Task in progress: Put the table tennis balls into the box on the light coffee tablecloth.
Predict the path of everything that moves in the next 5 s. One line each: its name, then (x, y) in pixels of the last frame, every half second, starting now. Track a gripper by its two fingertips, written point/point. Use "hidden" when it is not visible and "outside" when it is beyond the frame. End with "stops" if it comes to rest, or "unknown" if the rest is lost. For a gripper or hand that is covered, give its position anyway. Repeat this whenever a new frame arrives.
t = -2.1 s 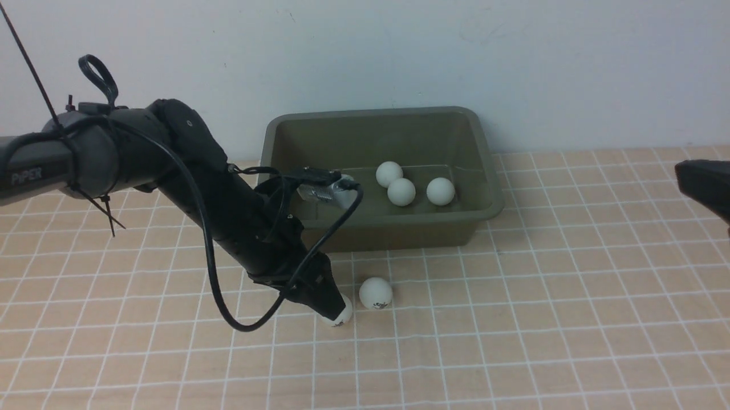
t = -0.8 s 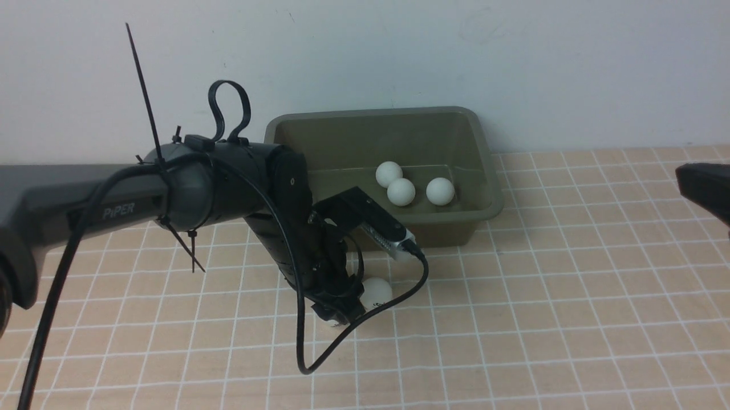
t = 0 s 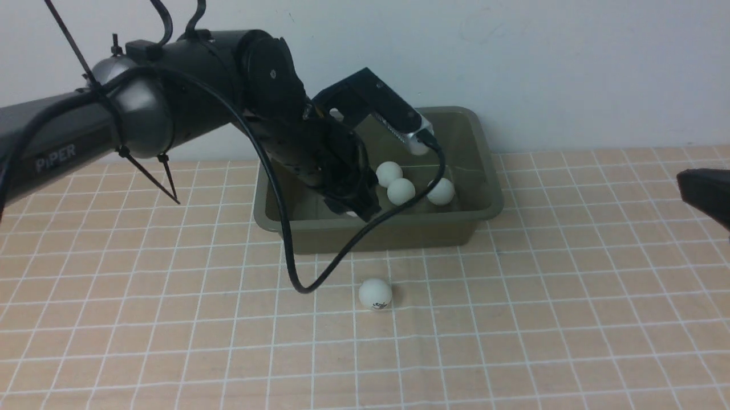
white table tennis ball: (355, 204) (353, 206) (357, 206) (375, 202) (380, 203) (379, 205) (378, 207) (375, 208) (374, 209) (374, 209) hidden
robot's left gripper: (352, 188)/(370, 210) (323, 145)/(342, 162) (326, 148)/(358, 173) (354, 194)/(377, 203) (351, 196)/(369, 203) (356, 302)/(378, 313) (363, 276)/(389, 292) (362, 276)/(388, 291) (364, 276)/(389, 291) (382, 269)/(405, 288) (382, 277)/(404, 297)
robot's right gripper: (690, 182)/outside (690, 184)/outside (690, 184)/outside (690, 184)/outside (692, 193)/outside (692, 199)/outside (690, 192)/outside (688, 189)/outside (686, 176)/outside stops

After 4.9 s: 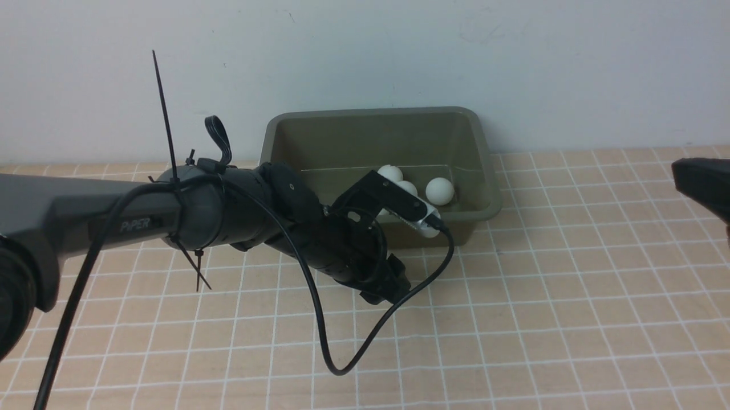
white table tennis ball with logo: hidden (394, 290) (423, 213) (375, 172) (323, 183) (307, 190) (308, 198) (309, 212) (309, 212) (310, 201) (310, 201)
robot's left gripper: (383, 271)/(406, 290) (383, 285)/(403, 303) (409, 210)/(431, 231) (328, 131)/(352, 143) (322, 111)/(365, 125) (281, 12)/(315, 28) outside (252, 17)/(252, 17) (261, 30)/(261, 30) (262, 31)/(262, 31) (271, 52)/(271, 52)
robot's right gripper: (685, 171)/outside (685, 172)/outside (685, 172)/outside (685, 174)/outside (685, 174)/outside (688, 171)/outside outside outside outside (691, 280)/(691, 280) (676, 321)/(676, 321)

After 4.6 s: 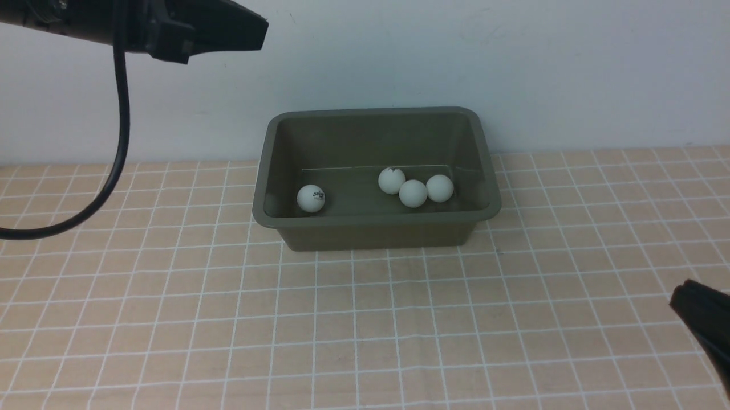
robot's left gripper: (263, 36)/(263, 36) (274, 54)/(274, 54) (275, 53)/(275, 53) (282, 41)/(282, 41) outside outside (217, 2)/(217, 2) (100, 128)/(100, 128) (77, 301)/(77, 301) outside outside
robot's right gripper: (686, 291)/(686, 291) (695, 314)/(695, 314) outside outside stops

